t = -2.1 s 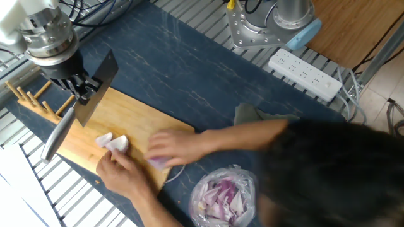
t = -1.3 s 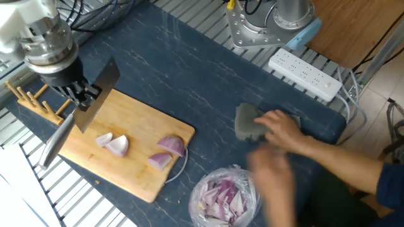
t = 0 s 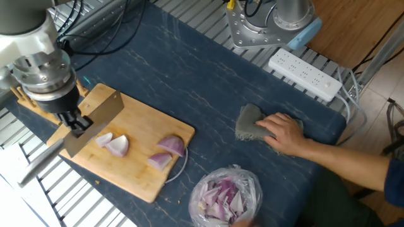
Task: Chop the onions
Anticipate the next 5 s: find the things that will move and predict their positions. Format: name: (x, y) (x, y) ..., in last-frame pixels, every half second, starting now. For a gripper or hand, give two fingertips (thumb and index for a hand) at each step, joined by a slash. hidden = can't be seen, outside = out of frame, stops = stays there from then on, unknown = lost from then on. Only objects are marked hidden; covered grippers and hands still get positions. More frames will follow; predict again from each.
steel cleaver: (80, 136) (78, 135) (84, 135) (91, 132) (95, 128) (95, 127) (95, 130) stops
hand on the left: (252, 221)/(242, 221) (193, 220)/(184, 213) (183, 208)/(168, 192) (188, 206)/(177, 198) (191, 206)/(182, 203) stops
gripper: (79, 133)/(78, 133) (76, 134)/(75, 133) (81, 135)/(81, 135) (89, 132)/(88, 131) (94, 127)/(93, 127) (93, 125)/(93, 125) (93, 127)/(93, 127) (92, 130)/(92, 129) stops

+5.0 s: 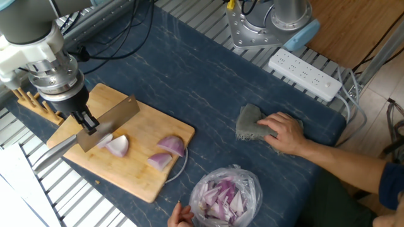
steel cleaver: (94, 132) (95, 132) (95, 135) (94, 135) (92, 133) (90, 130) (87, 126) (86, 126) (85, 125) (88, 129) (88, 130)
gripper: (91, 131)/(91, 131) (91, 132)/(91, 132) (92, 134)/(92, 134) (93, 138)/(92, 138) (93, 137)/(92, 137) (87, 128)/(87, 128) (85, 125)/(85, 125) (86, 127)/(85, 126) (82, 125)/(82, 125) (83, 127)/(83, 127) (84, 129)/(84, 129)

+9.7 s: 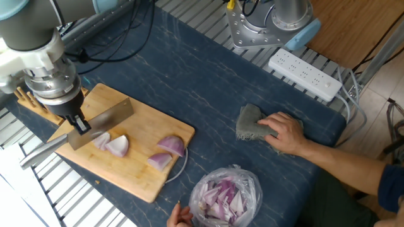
steel cleaver: (85, 132) (80, 132) (80, 135) (86, 137) (91, 139) (95, 141) (98, 143) (99, 143) (100, 143) stops
gripper: (83, 132)/(83, 132) (78, 130)/(78, 129) (80, 132)/(79, 132) (88, 134)/(88, 133) (92, 136)/(92, 135) (97, 138)/(97, 137) (100, 140)/(100, 139) (101, 140)/(100, 140) (101, 141)/(100, 141) (100, 143)/(100, 143) (99, 148)/(98, 148)

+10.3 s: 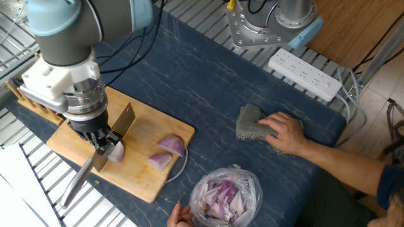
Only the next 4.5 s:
steel cleaver: (102, 152) (98, 138) (98, 141) (98, 144) (98, 145) (98, 147) stops
hand on the left: (189, 206)/(179, 202) (189, 206)/(179, 202) (189, 206)/(179, 202) (268, 178)/(252, 177) (248, 194)/(235, 195) (228, 211)/(217, 213) (213, 218)/(204, 217) (195, 225)/(187, 218) stops
gripper: (99, 151)/(99, 151) (99, 138)/(98, 138) (99, 137)/(98, 137) (99, 141)/(98, 140) (98, 145)/(97, 145) (99, 147)/(98, 147) stops

